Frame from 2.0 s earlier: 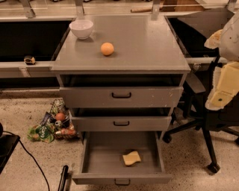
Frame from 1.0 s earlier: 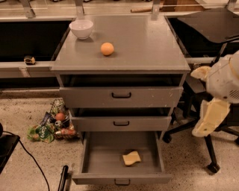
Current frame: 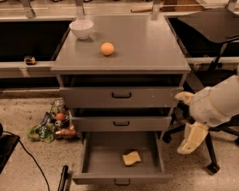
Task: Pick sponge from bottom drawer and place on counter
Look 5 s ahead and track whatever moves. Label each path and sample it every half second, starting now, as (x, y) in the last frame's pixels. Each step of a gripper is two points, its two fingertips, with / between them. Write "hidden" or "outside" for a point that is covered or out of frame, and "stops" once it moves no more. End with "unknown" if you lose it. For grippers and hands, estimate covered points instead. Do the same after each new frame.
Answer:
robot gripper: (175, 97)/(179, 152) (159, 114)/(167, 164) (148, 129)/(158, 175) (148, 130)/(157, 174) (147, 131)/(156, 173) (147, 132)/(156, 173) (144, 134)/(153, 172) (139, 137)/(148, 172) (136, 140)/(144, 173) (135, 140)/(142, 171) (134, 140)/(140, 170)

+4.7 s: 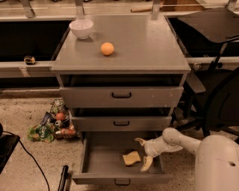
yellow sponge: (131, 158) (131, 158) (131, 158) (131, 158) (131, 157) (131, 157) (131, 156) (132, 156) (136, 155) (136, 152) (136, 147)
robot gripper: (135, 140)/(142, 170) (133, 140)/(139, 169) (131, 140)/(137, 168) (130, 143)/(135, 166) (129, 147)/(133, 164) (129, 150)/(131, 163) (130, 150)/(131, 163) (131, 149)/(132, 162) (134, 148)/(137, 162) (134, 145)/(137, 159) (133, 140)/(138, 154)

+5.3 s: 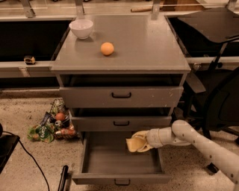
yellow sponge: (136, 144) (135, 143) (137, 138) (150, 120) (155, 114) (155, 99) (158, 76) (157, 65) (155, 53) (155, 33) (154, 25)
robot gripper: (132, 137)/(138, 151) (131, 135)/(138, 150) (133, 130)/(141, 145) (145, 112)/(154, 126) (149, 106)/(159, 120) (150, 91)/(160, 106) (154, 66)/(164, 83) (153, 54)/(161, 72) (152, 41)/(159, 60) (151, 21)/(156, 43) (150, 13)/(153, 36)

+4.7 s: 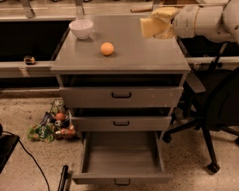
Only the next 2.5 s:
yellow sponge: (154, 26) (153, 24) (151, 25) (150, 30) (149, 36) (147, 43)
robot gripper: (151, 14)/(155, 37) (150, 13)/(152, 35) (148, 16)/(148, 36) (148, 21)/(147, 41) (149, 19)/(148, 47) (152, 13)/(149, 54)

